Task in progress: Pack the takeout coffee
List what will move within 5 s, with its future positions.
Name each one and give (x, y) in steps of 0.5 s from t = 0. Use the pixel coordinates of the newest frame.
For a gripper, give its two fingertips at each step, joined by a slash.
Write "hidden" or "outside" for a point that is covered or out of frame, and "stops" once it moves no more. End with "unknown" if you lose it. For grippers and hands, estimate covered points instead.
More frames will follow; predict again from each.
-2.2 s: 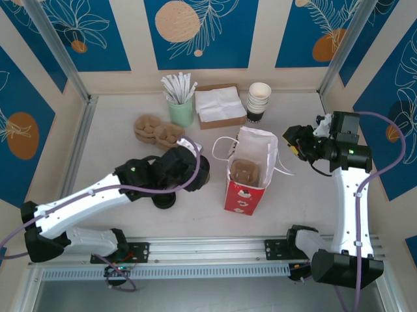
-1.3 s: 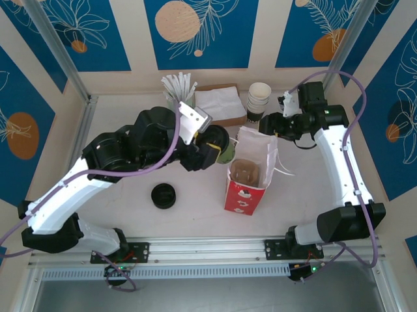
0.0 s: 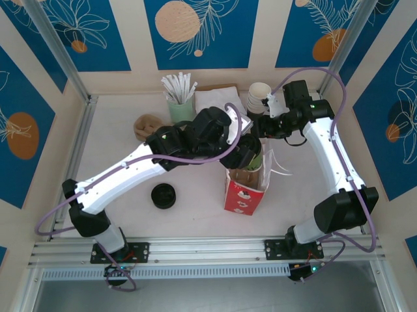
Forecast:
green coffee cup with black lid: (250, 152) (251, 159) (249, 155) (248, 154) (246, 155) (244, 153) (242, 151) (238, 160) (237, 163) (234, 161) (231, 159)
red and white paper bag: (248, 170) (248, 170) (249, 170) (245, 169) (239, 168) (235, 168) (231, 167) (231, 171) (231, 172) (229, 171) (226, 172)
brown pulp cup carrier: (244, 177) (244, 177) (244, 177) (243, 177) (239, 176) (234, 174) (229, 173) (230, 176) (230, 177) (228, 177) (225, 178)
robot's left gripper: (236, 142)/(251, 154) (241, 147)/(255, 159) (240, 141)/(255, 152) (239, 141)/(255, 152) (236, 148)/(251, 158) (234, 146)/(249, 155) (234, 140)/(250, 149) (229, 150)/(245, 158) (226, 153)/(242, 162) (221, 151)/(237, 160) (222, 148)/(237, 157)
robot's right gripper: (251, 133)/(260, 133) (257, 127)/(262, 129) (268, 118)/(278, 125) (269, 132)/(280, 137) (258, 141)/(268, 144) (263, 149)/(263, 149) (260, 148)/(261, 149) (257, 148)/(261, 154) (260, 120)/(267, 125) (242, 130)/(251, 129) (238, 134)/(248, 130)

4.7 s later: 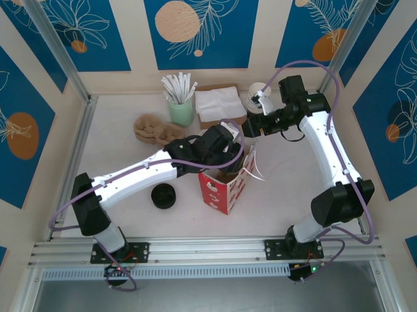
green coffee cup with black lid: (231, 160) (230, 159) (223, 162) (220, 165) hidden hidden hidden hidden hidden hidden hidden
red and white paper bag: (227, 171) (225, 173) (217, 170) (213, 171) (211, 173) (210, 174) (211, 174) (212, 175) (213, 176) (215, 177) (216, 180)
brown pulp cup carrier: (227, 177) (224, 179) (214, 174) (210, 177) (210, 179) (210, 179) (211, 179) (212, 179) (214, 180) (217, 181) (216, 184)
robot's left gripper: (221, 149)/(236, 158) (221, 148)/(237, 157) (213, 153)/(227, 162) (217, 157)/(231, 167) (214, 156)/(229, 165) (214, 156)/(228, 164) (212, 156)/(227, 164) (213, 155)/(229, 161) (214, 156)/(230, 161) (214, 157)/(230, 164) (214, 162)/(229, 170)
robot's right gripper: (242, 132)/(251, 130) (238, 135)/(241, 134) (237, 149)/(237, 149) (234, 146)/(234, 146) (229, 144)/(229, 144) (231, 144)/(232, 144) (238, 127)/(246, 127) (241, 155)/(251, 161) (239, 156)/(245, 160) (243, 164)/(244, 164) (243, 168)/(243, 168)

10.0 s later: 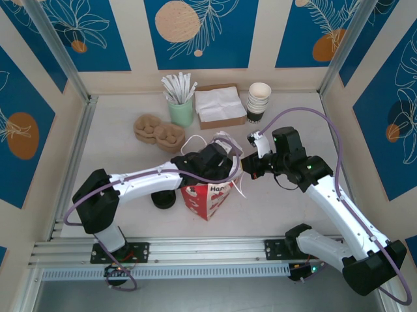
green coffee cup with black lid: hidden hidden hidden hidden hidden (221, 169) (227, 168) (226, 163) (221, 158) (216, 158) (212, 162)
red and white paper bag: (211, 176) (211, 176) (211, 176) (212, 176) (215, 174) (219, 173) (223, 170) (223, 167) (218, 167) (213, 168) (209, 167)
brown pulp cup carrier: hidden hidden hidden (211, 180) (214, 179) (218, 177) (223, 175) (222, 175) (217, 174) (213, 173) (210, 173)
robot's left gripper: (215, 163)/(228, 171) (214, 163)/(230, 172) (210, 163)/(231, 176) (211, 162)/(232, 175) (210, 159)/(231, 170) (213, 157)/(235, 167) (224, 153)/(244, 163) (241, 131)/(259, 140) (181, 90)/(205, 90) (163, 99)/(187, 96) (153, 99)/(178, 96)
robot's right gripper: (241, 162)/(241, 162) (241, 162)/(241, 162) (242, 164)/(242, 163) (243, 162)/(243, 161) (248, 162)/(248, 162) (251, 167)/(251, 166) (253, 158)/(253, 158) (253, 153)/(253, 153) (246, 152)/(246, 152) (242, 151)/(242, 151) (234, 147)/(235, 147)

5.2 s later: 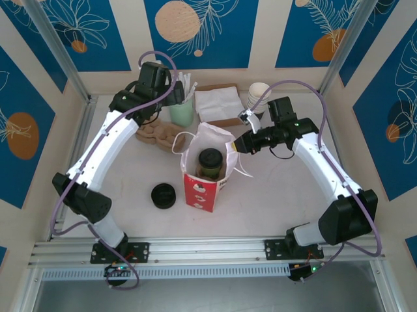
robot's left gripper: (151, 94)/(176, 90) (146, 89)/(172, 85) (143, 87)/(171, 86) (156, 85)/(179, 85) (164, 89)/(182, 87) (170, 91)/(182, 89) (170, 92)/(182, 90) (172, 94)/(181, 93) (175, 92)/(176, 92) (169, 79)/(169, 79) (170, 92)/(170, 92)
robot's right gripper: (232, 146)/(234, 144) (232, 126)/(237, 123) (234, 115)/(242, 116) (243, 114)/(250, 119) (244, 120)/(251, 127) (244, 123)/(252, 129) (242, 123)/(249, 129) (243, 123)/(250, 129) (245, 122)/(251, 128) (248, 119)/(254, 125) (249, 122)/(255, 127)

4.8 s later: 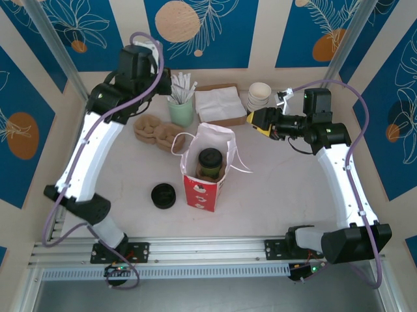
white paper-wrapped straw: (174, 86) (182, 128) (183, 155) (191, 170) (196, 167) (199, 165) stops
robot's left gripper: (165, 74)/(165, 74) (163, 115)/(163, 115) (161, 138)/(162, 139) (181, 149)/(182, 151) (180, 142)/(188, 152) (152, 138)/(172, 156) (157, 152)/(176, 166) (159, 156)/(177, 167) stops
robot's right gripper: (248, 119)/(254, 125) (250, 125)/(256, 130) (249, 131)/(255, 136) (249, 131)/(255, 136) (247, 134)/(254, 139) (243, 107)/(253, 111) (229, 92)/(241, 95) (222, 95)/(234, 94) (218, 101)/(230, 99) (219, 107)/(232, 104) (219, 110)/(232, 106)

